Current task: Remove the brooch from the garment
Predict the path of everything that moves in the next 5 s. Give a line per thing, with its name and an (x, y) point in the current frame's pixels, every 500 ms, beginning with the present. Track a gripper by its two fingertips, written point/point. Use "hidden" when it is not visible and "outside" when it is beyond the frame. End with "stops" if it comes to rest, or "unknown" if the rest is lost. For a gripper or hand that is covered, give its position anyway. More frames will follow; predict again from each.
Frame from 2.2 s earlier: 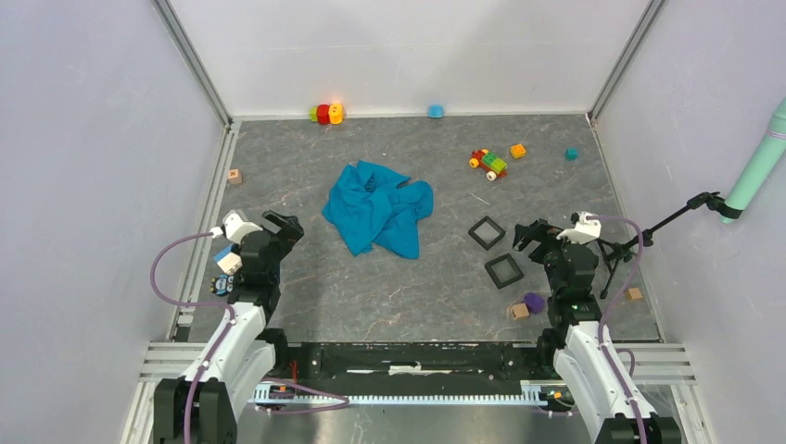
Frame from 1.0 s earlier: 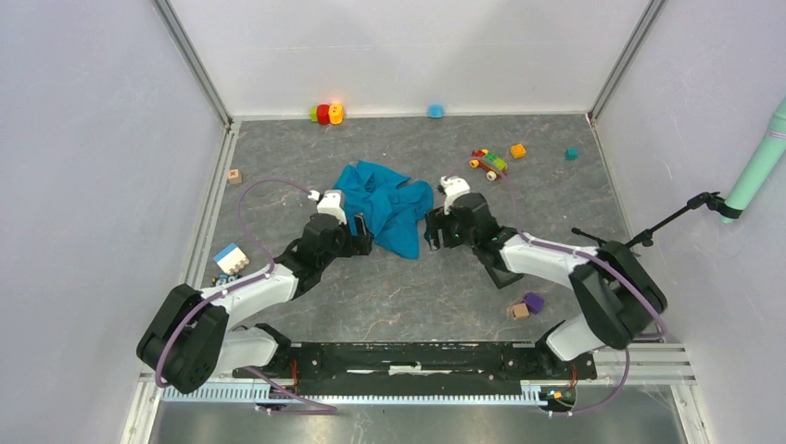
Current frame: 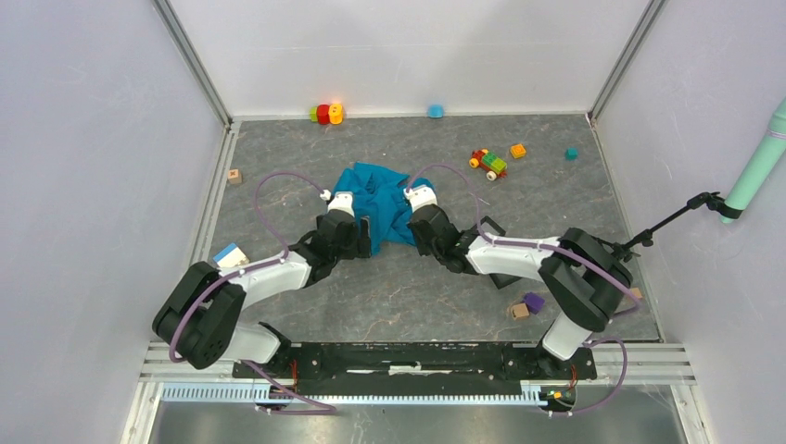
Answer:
teal garment: (379, 206) (383, 206) (393, 206) (411, 203) (398, 185) (392, 195) (389, 238) stops
robot's left gripper: (342, 241)/(369, 242) (359, 240)/(383, 247) (374, 243)/(374, 243) (354, 214)/(354, 214) (289, 155)/(289, 155) (205, 151)/(205, 151) (228, 172)/(228, 172) (283, 184)/(299, 176) (316, 215)/(347, 206) (338, 291)/(362, 283) (346, 309)/(365, 300)
robot's right gripper: (422, 235)/(422, 235) (430, 239)/(430, 239) (433, 234)/(433, 234) (487, 195)/(487, 195) (533, 114)/(533, 114) (599, 111)/(599, 111) (543, 128)/(543, 128) (482, 162)/(482, 163) (471, 202)/(492, 202) (434, 252)/(448, 243) (421, 283)/(432, 271)

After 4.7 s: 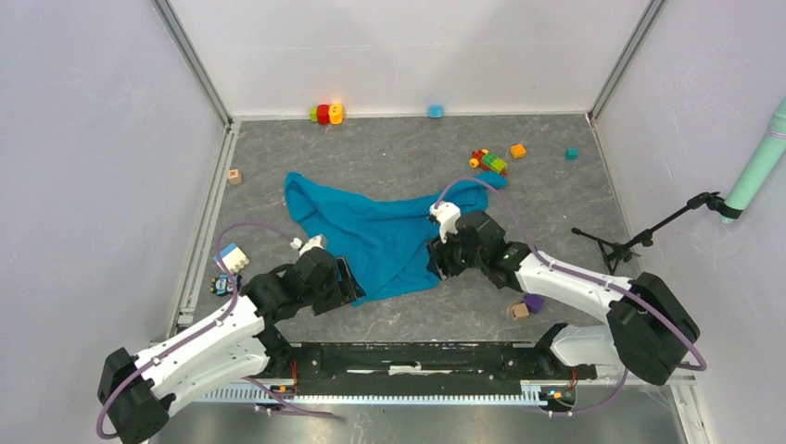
teal garment: (387, 238) (387, 238) (387, 237) (391, 243) (395, 241) (395, 234) (398, 240) (399, 243) (399, 243) (398, 250) (390, 258)
round brooch: hidden hidden hidden hidden hidden (423, 218) (421, 220) (421, 220) (421, 220) (417, 222) (405, 227)
robot's left gripper: (340, 302)/(363, 293) (349, 309)/(365, 300) (356, 302)/(357, 301) (359, 264)/(359, 264) (329, 182)/(329, 182) (301, 132)/(301, 132) (307, 145)/(329, 127) (358, 174)/(391, 170) (370, 228)/(399, 228) (369, 250)/(379, 248) (336, 273)/(341, 271)
robot's right gripper: (428, 267)/(440, 256) (422, 285)/(433, 274) (422, 287)/(430, 279) (429, 285)/(429, 285) (447, 310)/(447, 310) (475, 315)/(475, 315) (469, 295)/(480, 291) (453, 265)/(467, 258) (449, 253)/(463, 246) stops

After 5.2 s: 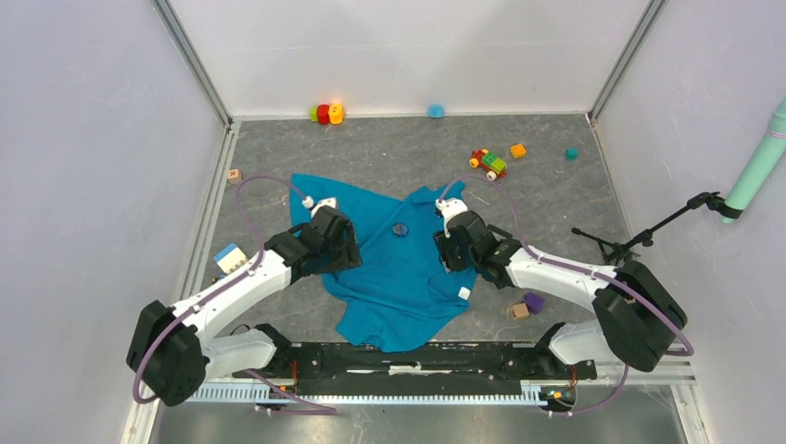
robot's left gripper: (334, 265)/(359, 260) (387, 244)/(407, 249) (396, 235)/(416, 242) (397, 235)/(417, 243) (399, 233)/(404, 235) (393, 232)/(412, 241) (407, 239)/(418, 247) (401, 234)/(401, 234) (394, 230)/(394, 230) (399, 235)/(399, 235) (396, 239)/(396, 239)
robot's right gripper: (442, 258)/(454, 252) (442, 261)/(458, 252) (448, 265)/(448, 265) (442, 264)/(442, 264) (444, 257)/(444, 257) (446, 259)/(446, 259) (448, 261)/(448, 261) (449, 263)/(449, 263) (451, 263)/(451, 263) (452, 267)/(452, 267) (459, 251)/(459, 251)

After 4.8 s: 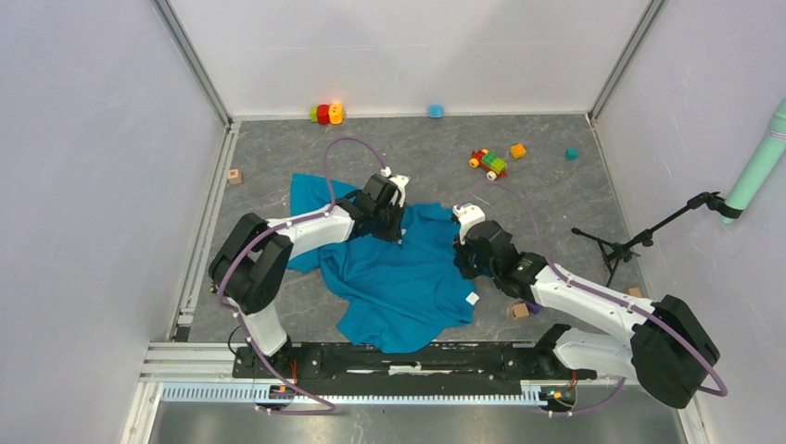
round brooch: (400, 235) (397, 248) (408, 238) (414, 239) (416, 240) (416, 241) (418, 239) (411, 235) (406, 222) (401, 214) (396, 220)
robot's left gripper: (400, 236)/(400, 236) (396, 247)/(396, 247) (407, 239)/(407, 239) (414, 240)/(414, 240) (417, 240)/(417, 240) (416, 243)/(416, 243) (417, 239)/(417, 239) (409, 238)/(409, 238) (405, 230)/(405, 230) (398, 212)/(398, 212) (392, 217)/(392, 217)
robot's right gripper: (457, 260)/(457, 260) (454, 255)/(460, 252) (430, 245)/(453, 239) (420, 240)/(435, 238) (421, 236)/(430, 235) (420, 238)/(425, 238) (422, 237)/(427, 236) (424, 245)/(439, 240) (418, 267)/(419, 267) (421, 290)/(431, 281) (429, 257)/(449, 243)

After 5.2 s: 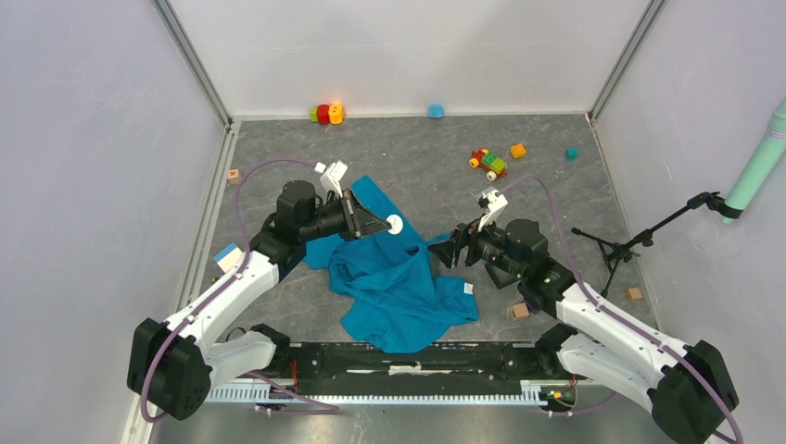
round brooch: (394, 224) (399, 234) (400, 234) (401, 233) (400, 233) (400, 235) (400, 235) (400, 234) (401, 236) (402, 246) (406, 263)
robot's left gripper: (390, 225)/(390, 225) (394, 236)/(394, 236) (396, 236)/(396, 236) (396, 235)/(396, 235) (397, 235)/(397, 235) (397, 237)/(397, 237) (397, 237)/(397, 237) (397, 236)/(397, 236) (399, 235)/(399, 235) (398, 245)/(398, 245) (412, 265)/(412, 265)
robot's right gripper: (429, 245)/(449, 233) (417, 231)/(431, 225) (406, 235)/(414, 229) (405, 233)/(412, 228) (402, 233)/(407, 228) (401, 232)/(405, 229) (403, 231)/(405, 229) (402, 231)/(404, 229) (401, 229)/(403, 228) (397, 238)/(407, 231) (441, 231)/(470, 224)

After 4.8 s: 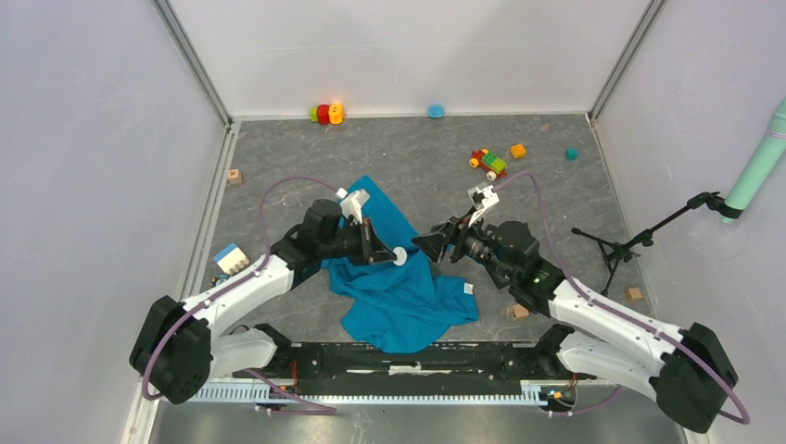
teal garment: (388, 270) (388, 270) (356, 258) (342, 252) stops
round brooch: (399, 255) (422, 280) (385, 250) (378, 240) (385, 245) (392, 252) hidden hidden hidden hidden hidden
black square frame: (504, 271) (504, 271) (504, 271) (491, 272) (485, 272) (474, 270) (437, 275) (428, 275) (424, 273) stops
robot's left gripper: (396, 257)/(396, 257) (433, 277)/(433, 277) (365, 239)/(365, 239) (379, 240)/(379, 240) (382, 247)/(382, 247) (388, 252)/(388, 252) (399, 263)/(399, 263) (400, 263)/(400, 263) (407, 268)/(407, 268) stops
robot's right gripper: (414, 237)/(432, 227) (480, 240)/(515, 234) (491, 260)/(523, 259) (475, 274)/(503, 270) (469, 279)/(496, 272) (465, 273)/(489, 267) (431, 276)/(447, 275) (423, 273)/(436, 273) stops

